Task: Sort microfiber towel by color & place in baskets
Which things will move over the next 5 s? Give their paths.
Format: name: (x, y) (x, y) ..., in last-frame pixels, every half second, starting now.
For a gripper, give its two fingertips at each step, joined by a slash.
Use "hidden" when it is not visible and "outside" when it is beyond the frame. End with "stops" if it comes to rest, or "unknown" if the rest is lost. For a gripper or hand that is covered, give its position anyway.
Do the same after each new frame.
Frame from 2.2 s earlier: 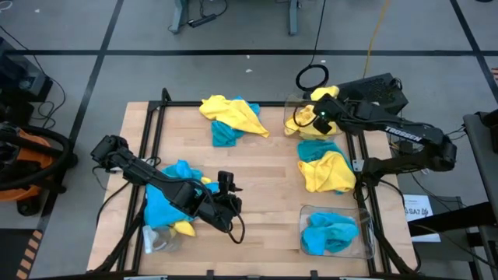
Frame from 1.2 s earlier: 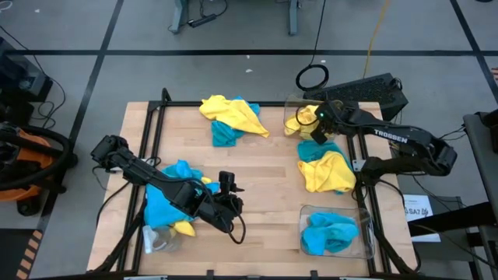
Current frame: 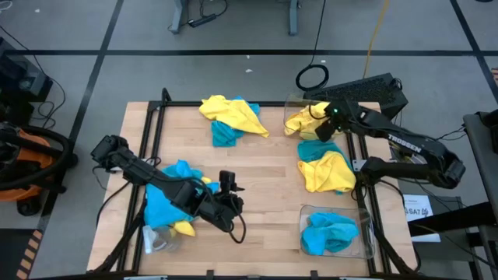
robot's left gripper: (244, 189)/(243, 202) (246, 185)/(244, 199) (247, 185)/(245, 199) (246, 186)/(245, 199) (246, 187)/(245, 200) (243, 186)/(241, 199) (224, 183)/(224, 196) (208, 184)/(208, 196) (197, 188)/(197, 200) (192, 189)/(192, 197) (194, 193)/(194, 194)
robot's right gripper: (323, 123)/(331, 117) (326, 121)/(332, 117) (314, 121)/(314, 121) (308, 128)/(309, 128) (313, 125)/(314, 124) (317, 125)/(322, 119) (314, 143)/(316, 135) (313, 158)/(313, 149) (313, 162)/(313, 153) stops

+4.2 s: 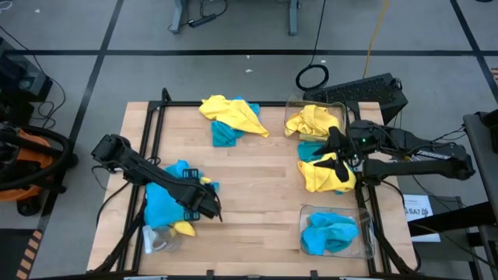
blue towel: (179, 179) (179, 179) (180, 179) (195, 175) (211, 173) (215, 167) (223, 163) (232, 162) (243, 170) (243, 181) (247, 185)
blue towel with white tag: (198, 191) (198, 191) (200, 191) (215, 189) (229, 185) (233, 183) (245, 180) (254, 178) stops
bright blue towel: (167, 204) (167, 204) (167, 204) (180, 206) (200, 208) stops
yellow towel: (188, 208) (188, 208) (189, 208) (205, 203) (221, 197) (221, 194) (217, 192) stops
robot's left gripper: (192, 187)/(192, 199) (192, 191)/(192, 195) (193, 193)/(193, 194) (202, 188)/(202, 188) (203, 169)/(203, 169) (206, 148)/(207, 149) (217, 136)/(217, 137) (225, 136)/(225, 136) (242, 153)/(242, 153) (251, 167)/(251, 167) (251, 167)/(251, 167)
robot's right gripper: (313, 165)/(312, 155) (313, 165)/(312, 155) (313, 165)/(313, 156) (314, 165)/(313, 156) (314, 165)/(313, 156) (305, 172)/(304, 163) (281, 184)/(278, 169) (262, 185)/(259, 165) (245, 174)/(247, 155) (238, 180)/(238, 161) (236, 177)/(236, 176)

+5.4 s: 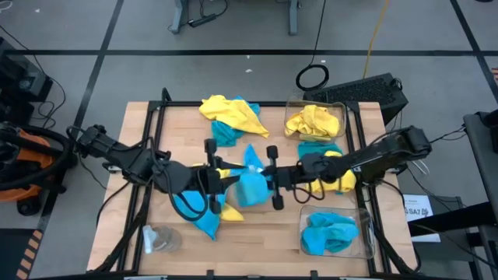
blue towel: (252, 187) (290, 196) (320, 209) (331, 223) (328, 229) (325, 232) stops
robot's left gripper: (246, 167)/(247, 176) (238, 166)/(239, 181) (236, 166)/(237, 181) (236, 163)/(238, 178) (239, 166)/(240, 180) (243, 171)/(244, 185) (243, 173)/(244, 187) stops
robot's right gripper: (246, 180)/(246, 180) (293, 194)/(293, 194) (329, 208)/(329, 208) (336, 224)/(336, 224) (331, 231)/(331, 231) (328, 230)/(328, 230) (323, 230)/(323, 230) (320, 232)/(320, 231) (321, 234)/(320, 229) (322, 237)/(320, 229) (326, 236)/(323, 224)

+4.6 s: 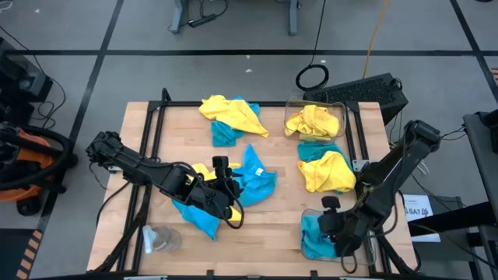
yellow towel: (327, 173) (327, 173) (327, 173) (327, 173) (327, 173) (327, 173) (327, 173) (327, 173) (326, 174) (317, 178) (308, 178)
teal towel: (322, 159) (322, 159) (322, 159) (322, 159) (322, 159) (322, 159) (322, 159) (322, 159) (321, 160) (310, 166) (296, 174)
robot's left gripper: (243, 175)/(244, 189) (243, 175)/(243, 188) (243, 175)/(244, 188) (246, 180)/(246, 193) (249, 182)/(249, 195) (250, 183)/(250, 196) (251, 184)/(251, 196) (252, 185)/(252, 198) (255, 188)/(254, 200) stops
robot's right gripper: (322, 237)/(320, 228) (327, 237)/(323, 224) (319, 232)/(318, 227) (315, 242)/(315, 241) (321, 239)/(320, 238) (317, 210)/(316, 197) (319, 196)/(318, 184) (323, 184)/(324, 173) (319, 186)/(320, 177) (311, 178)/(311, 178) (309, 170)/(309, 170)

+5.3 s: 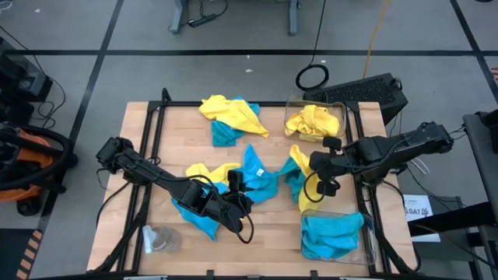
yellow towel: (309, 177) (308, 173) (308, 165) (308, 139) (316, 108) (324, 100) (322, 95) (320, 95) (316, 102) (313, 109) (311, 113)
robot's right gripper: (314, 168)/(314, 167) (314, 168)/(314, 168) (314, 145)/(314, 145) (318, 124)/(318, 124) (333, 97)/(333, 97) (341, 81)/(341, 81) (339, 73)/(340, 73) (332, 67)/(332, 67) (322, 81)/(322, 81) (313, 100)/(313, 100) (312, 118)/(312, 118)

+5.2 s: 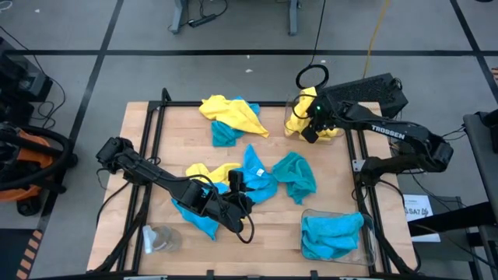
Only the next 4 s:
blue towel with white tag: (254, 178) (254, 178) (254, 178) (254, 178) (254, 178) (255, 178) (258, 179) (269, 186) (283, 194)
robot's left gripper: (255, 190)/(255, 202) (256, 190)/(256, 203) (256, 192)/(255, 204) (256, 189)/(255, 201) (256, 184)/(255, 195) (256, 180)/(255, 193) (257, 187)/(256, 191) (263, 191)/(263, 192) (279, 196)/(279, 198)
robot's right gripper: (311, 122)/(311, 122) (306, 129)/(306, 129) (303, 131)/(306, 128) (304, 130)/(310, 123) (308, 130)/(315, 122) (311, 134)/(316, 124) (310, 141)/(314, 130) (311, 147)/(314, 136) (314, 158)/(315, 146)

